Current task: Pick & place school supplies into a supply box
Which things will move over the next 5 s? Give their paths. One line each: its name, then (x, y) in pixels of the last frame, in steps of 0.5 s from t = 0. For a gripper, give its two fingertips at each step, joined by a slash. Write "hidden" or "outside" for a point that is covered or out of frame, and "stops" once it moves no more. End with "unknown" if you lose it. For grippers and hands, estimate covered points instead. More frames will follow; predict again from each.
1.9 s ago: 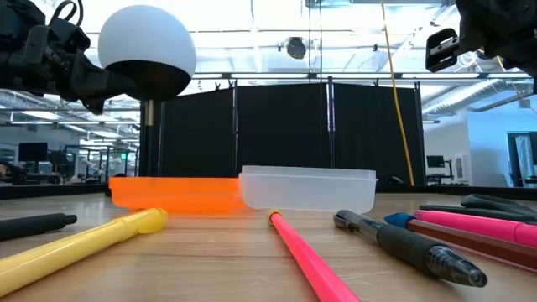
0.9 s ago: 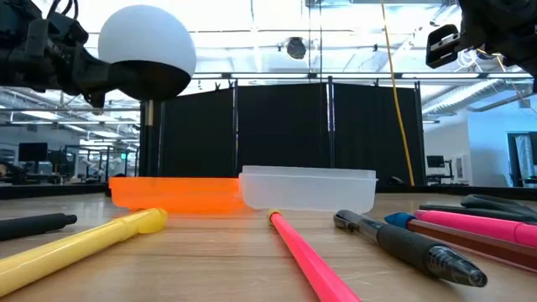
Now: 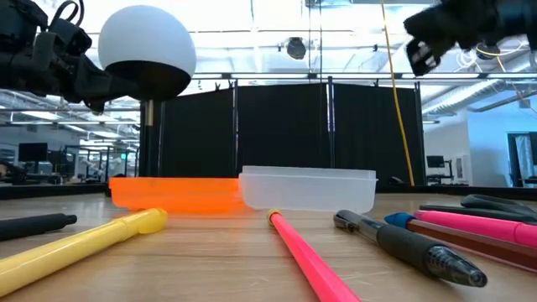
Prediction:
black-handled scissors: (485, 209) (485, 209) (485, 209) (485, 209) (485, 209) (488, 209) (500, 211) (498, 212) (491, 210) (446, 144) (375, 65)
robot's left gripper: (138, 88)/(136, 87) (139, 86)/(137, 84) (140, 70)/(138, 69) stops
robot's right gripper: (403, 18)/(403, 18) outside (410, 23)/(410, 23) (423, 93)/(436, 99) (444, 142)/(466, 148) (460, 183)/(486, 188) (492, 209)/(516, 211) (524, 251)/outside (497, 234)/(501, 234) (428, 146)/(431, 148) (339, 47)/(341, 51)

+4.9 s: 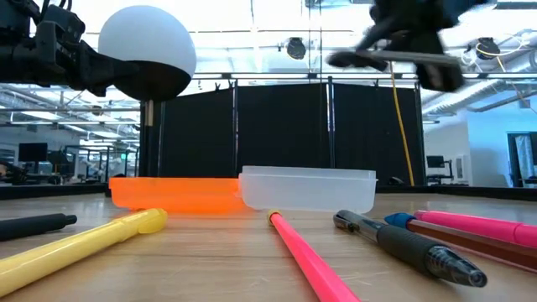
black-handled scissors: (391, 59) (309, 91) (308, 157) (315, 185) hidden hidden hidden hidden hidden hidden hidden
robot's left gripper: (140, 70)/(138, 68) (140, 70)/(139, 69) (141, 73)/(141, 72) (141, 72)/(141, 71) (141, 74)/(141, 72) (141, 72)/(141, 71) (141, 71)/(141, 70) (141, 68)/(141, 67) (140, 94)/(139, 92) (140, 109)/(139, 107) (156, 71)/(156, 71)
robot's right gripper: (358, 57)/(360, 61) (311, 75)/(313, 78) (303, 136)/(305, 139) (304, 169)/(307, 171) (297, 161)/(313, 174) (294, 100)/(303, 115) (329, 2)/(329, 2) (348, 35)/(348, 35) (393, 38)/(393, 38) (404, 47)/(404, 47) (405, 51)/(405, 51)

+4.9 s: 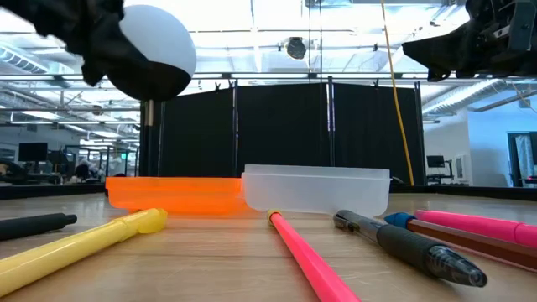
yellow marker: (77, 247) (77, 247) (77, 247) (77, 247) (77, 247) (88, 241) (145, 200) (274, 83) (299, 121) hidden hidden
robot's left gripper: (154, 70)/(154, 69) (156, 40)/(156, 40) (79, 93)/(80, 92) (81, 141)/(117, 125) (77, 243)/(123, 243) (79, 288)/(107, 295) (124, 265)/(133, 266) (308, 47)/(313, 42) (307, 128)/(310, 127) (293, 174)/(296, 173) (286, 184)/(299, 181)
robot's right gripper: (405, 51)/(405, 51) (422, 34)/(422, 34) (422, 35)/(422, 35) (422, 35)/(422, 35) (422, 34)/(422, 34) (422, 35)/(422, 35) (422, 37)/(422, 37) stops

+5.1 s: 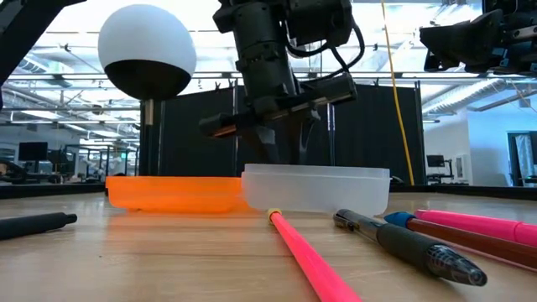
robot's left gripper: (284, 185)/(301, 181) (282, 58)/(297, 46) outside outside (144, 14)/(144, 14) (132, 58)/(131, 58) (144, 52)/(144, 52) (146, 55)/(145, 54) (146, 60)/(145, 59) (146, 60)/(145, 59) (146, 66)/(145, 65)
robot's right gripper: (421, 40)/(421, 40) (421, 40)/(421, 40) (418, 43)/(418, 43) (419, 48)/(419, 48) (419, 43)/(419, 43) (411, 35)/(411, 35) outside outside outside (505, 151)/(535, 161) (529, 235)/outside

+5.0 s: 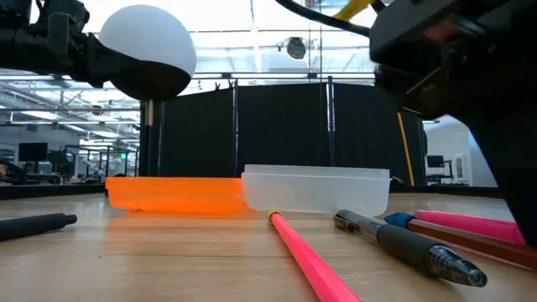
pink highlighter: (487, 226) (487, 226) (493, 225) (474, 144) (421, 97) (314, 101) (283, 141) (291, 164) (289, 170) (281, 172) hidden
robot's left gripper: (146, 66)/(145, 65) (145, 72)/(144, 71) (144, 82)/(143, 81) (143, 85)/(142, 84) (143, 86)/(142, 85) (143, 87)/(142, 86) (142, 91)/(141, 90) stops
robot's right gripper: (529, 235)/outside outside outside outside (382, 44)/(384, 48) (274, 68)/(276, 70) (290, 142)/(292, 144) (299, 163)/(302, 165) (292, 161)/(294, 163) (283, 164)/(289, 169) (273, 145)/(285, 157)

